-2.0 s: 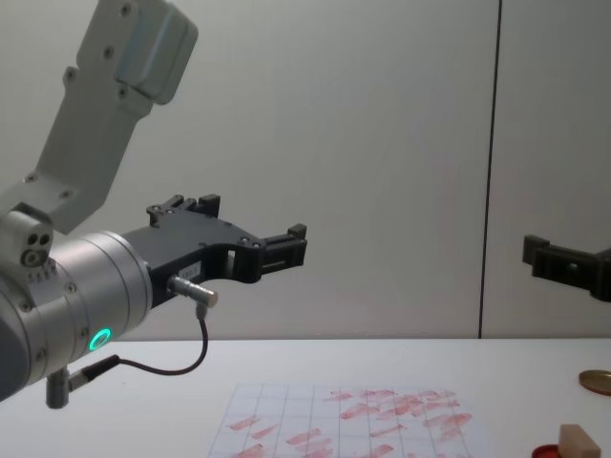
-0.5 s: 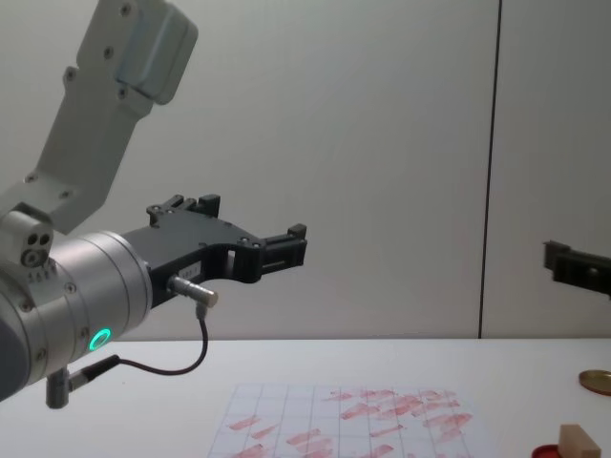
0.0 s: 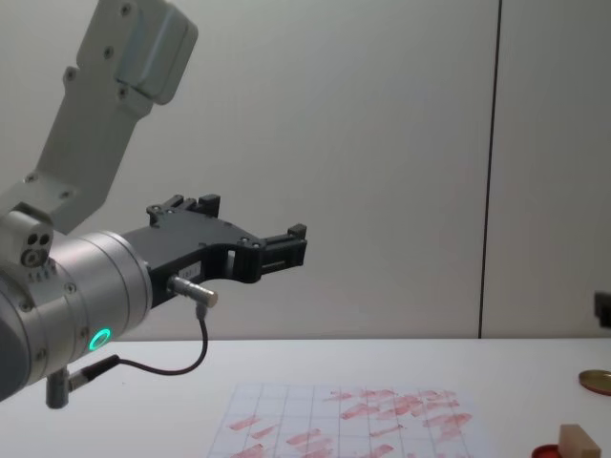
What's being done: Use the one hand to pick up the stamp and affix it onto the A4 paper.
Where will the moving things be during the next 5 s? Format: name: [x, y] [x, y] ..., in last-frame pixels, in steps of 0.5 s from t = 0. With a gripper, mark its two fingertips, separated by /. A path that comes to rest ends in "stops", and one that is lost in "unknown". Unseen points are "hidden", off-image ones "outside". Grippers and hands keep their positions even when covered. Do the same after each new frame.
beige stamp: [579, 448] [579, 448] [579, 448] [579, 448] [576, 448] [573, 448] [571, 430] [570, 401] [546, 384] [508, 374] [484, 395]
right gripper: [600, 307]/[609, 296] [601, 361]/[609, 351] [571, 406]/[609, 398] [553, 433]/[609, 425] [552, 444]/[601, 438] [557, 452]/[589, 447] [558, 436]/[583, 432] [557, 405]/[582, 401] [534, 386]/[559, 383] [495, 377]/[520, 374] [470, 398]/[496, 395]

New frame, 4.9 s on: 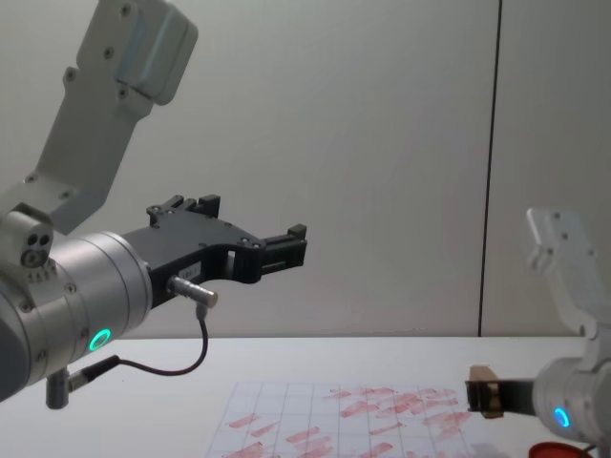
beige stamp: [486, 391] [474, 410] [469, 422] [467, 429] [466, 433] [466, 425] [474, 389] [516, 382] [557, 375] [586, 388] [586, 427]
right gripper: [473, 394]/[498, 391] [460, 412]/[487, 409] [454, 423]/[481, 420] [452, 430]/[479, 427] [450, 434]/[478, 431] [450, 427]/[478, 424] [460, 390]/[487, 388] [502, 382]/[528, 379] [543, 373]/[570, 371] [570, 385]/[600, 383] [558, 421]/[607, 417]

